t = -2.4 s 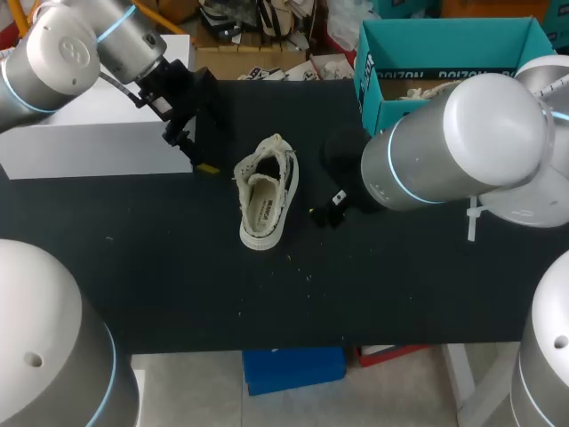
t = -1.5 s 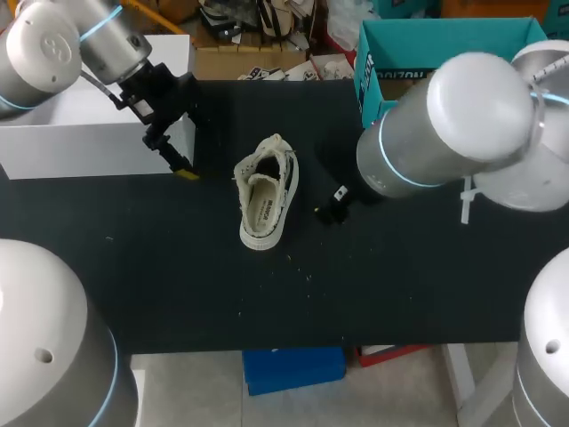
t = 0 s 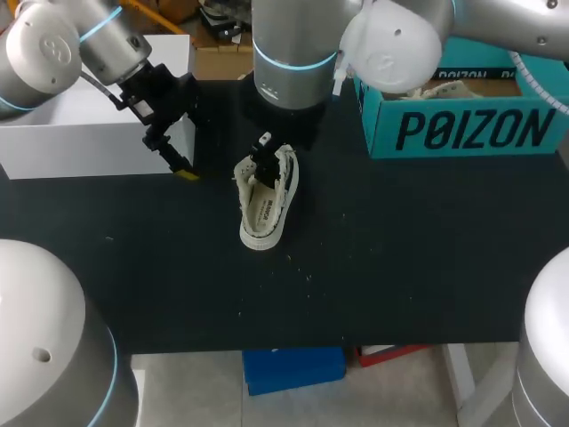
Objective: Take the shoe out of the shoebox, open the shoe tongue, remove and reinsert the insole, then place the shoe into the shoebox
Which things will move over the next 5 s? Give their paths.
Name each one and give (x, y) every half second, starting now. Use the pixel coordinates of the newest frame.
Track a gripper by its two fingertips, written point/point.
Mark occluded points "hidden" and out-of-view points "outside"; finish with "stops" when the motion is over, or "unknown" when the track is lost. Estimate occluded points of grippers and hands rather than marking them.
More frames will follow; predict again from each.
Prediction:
robot's right gripper: (269, 183)/(301, 151) (269, 183)/(301, 151) (269, 183)/(301, 151) (269, 183)/(301, 151) (269, 183)/(301, 151) (269, 183)/(301, 151) (269, 183)/(301, 151) (264, 195)/(302, 170) (269, 179)/(315, 175) (269, 171)/(314, 173) (269, 173)/(308, 175)

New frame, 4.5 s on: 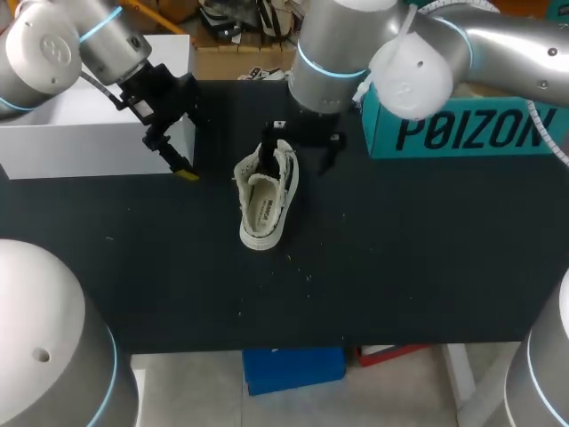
black and white canvas shoe: (267, 192) (267, 192) (267, 192) (267, 192) (267, 192) (269, 193) (279, 177) (293, 149) (303, 135) (308, 128) (341, 106)
robot's right gripper: (269, 171)/(314, 173) (269, 173)/(308, 175) (274, 181)/(310, 181) (284, 184)/(308, 183) (278, 191)/(301, 189) (286, 193)/(290, 193) (294, 175)/(295, 174) (303, 140)/(304, 140) (309, 126)/(310, 125) (309, 126)/(310, 125) (337, 99)/(338, 99)

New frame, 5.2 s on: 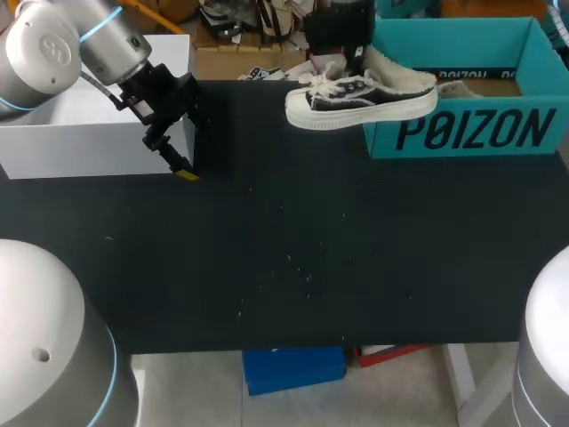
black and white canvas shoe: (361, 93) (411, 55) (451, 34) (453, 40) (455, 46) (453, 57) (447, 71) (442, 76) (441, 72) (442, 66) (440, 72)
robot's right gripper: (360, 88)/(361, 87) (410, 49)/(410, 48) (444, 25)/(443, 24) (455, 23)/(455, 22) (453, 30)/(453, 30) (446, 50)/(446, 49) (439, 63)/(439, 63) (433, 73)/(433, 72) (433, 62)/(433, 61) (436, 57)/(436, 56) (432, 64)/(432, 63)

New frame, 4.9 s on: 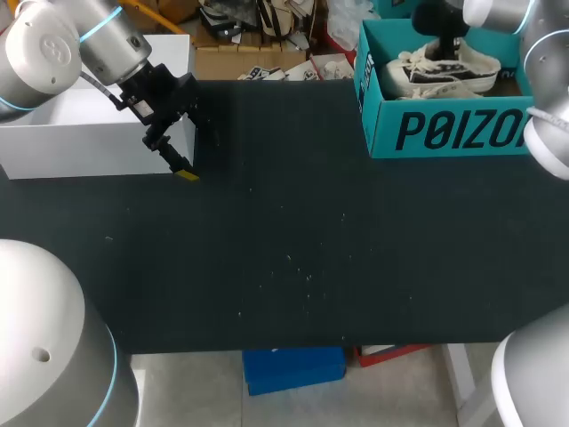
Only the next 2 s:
robot's right gripper: (433, 63)/(433, 62) (429, 71)/(429, 64) (433, 62)/(432, 53) (439, 41)/(439, 41) (434, 30)/(434, 30)

